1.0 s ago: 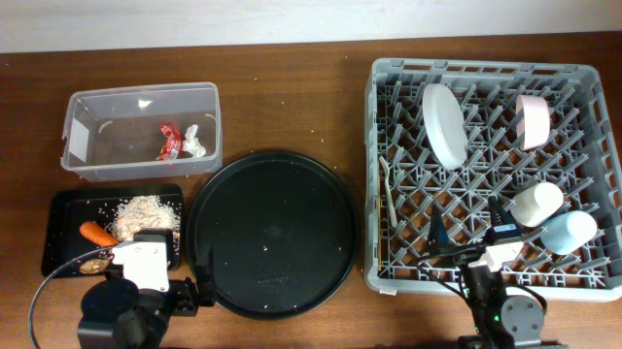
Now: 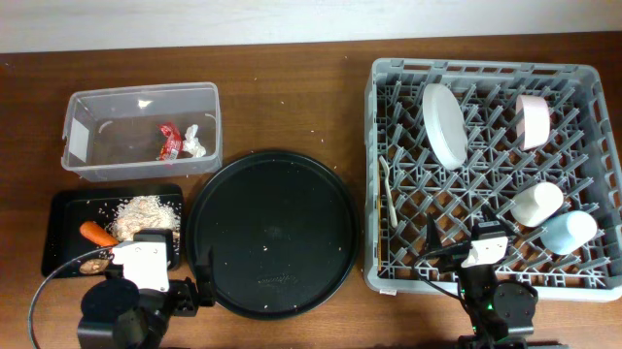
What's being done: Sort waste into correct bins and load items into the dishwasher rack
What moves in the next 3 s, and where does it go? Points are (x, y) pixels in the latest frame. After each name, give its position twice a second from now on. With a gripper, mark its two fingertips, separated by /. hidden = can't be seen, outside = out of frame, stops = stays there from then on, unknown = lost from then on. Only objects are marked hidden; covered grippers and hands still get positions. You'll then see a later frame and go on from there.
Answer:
robot's left gripper: (151, 247)/(210, 248) (154, 250)/(212, 251) (176, 214)/(229, 221) (181, 219)/(233, 227) stops

